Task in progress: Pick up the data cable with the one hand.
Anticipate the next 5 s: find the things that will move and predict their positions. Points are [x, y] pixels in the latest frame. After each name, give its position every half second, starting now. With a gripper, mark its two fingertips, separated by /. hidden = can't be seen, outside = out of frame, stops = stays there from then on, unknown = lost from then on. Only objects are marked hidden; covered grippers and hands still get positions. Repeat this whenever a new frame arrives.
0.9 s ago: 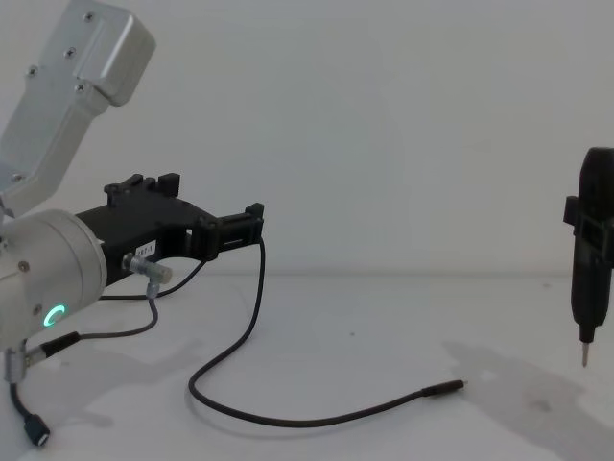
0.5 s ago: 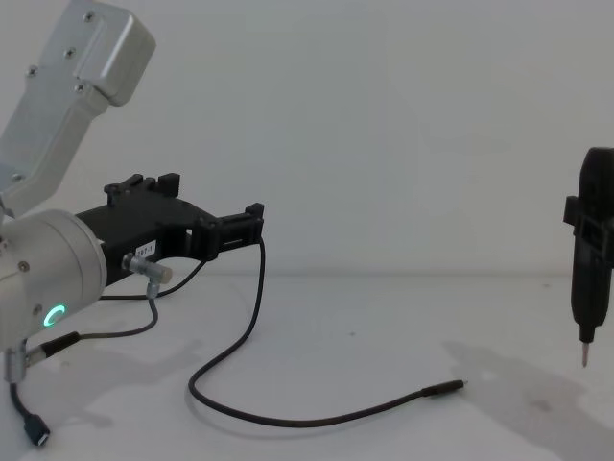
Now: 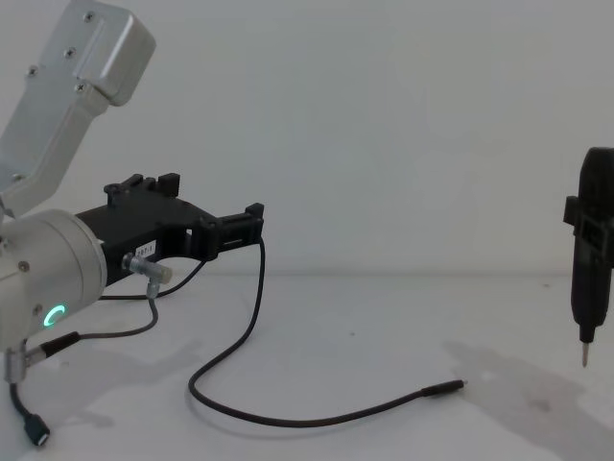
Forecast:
left gripper: [173, 183]/[257, 212] [173, 183]/[257, 212] [173, 183]/[257, 212] [176, 185]/[260, 216] [195, 200]/[269, 241] [221, 224]/[280, 279] [244, 259]/[291, 324] [265, 289]/[311, 356] [289, 313]/[339, 380] [304, 331]/[355, 396] [318, 349]/[370, 413]

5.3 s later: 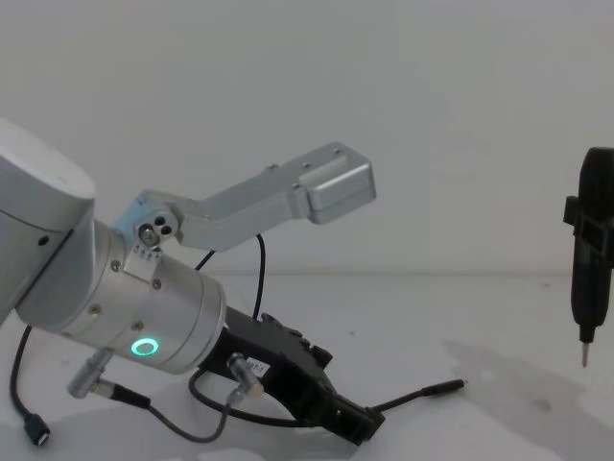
black data cable: [242, 340] [236, 338] [231, 336] [225, 334] [229, 321] [233, 307] [236, 302] stops
black tester pen: [593, 248] [593, 244] [594, 240] [594, 236] [590, 186] [585, 136] [571, 112] [553, 95] [535, 90] stops
left gripper: [327, 359]/[380, 423] [334, 367]/[372, 413] [342, 374]/[365, 403] [349, 381]/[357, 393] [358, 337]/[366, 348] [368, 292]/[374, 304] [370, 277]/[377, 289] [371, 270]/[378, 281] stops
right gripper: [568, 210]/[583, 206] [568, 206]/[584, 203] [569, 202]/[584, 199] [569, 198]/[584, 195] [566, 144]/[581, 143] [563, 90]/[577, 92] [548, 65]/[563, 68] [531, 48]/[546, 53] [512, 44]/[528, 49] stops

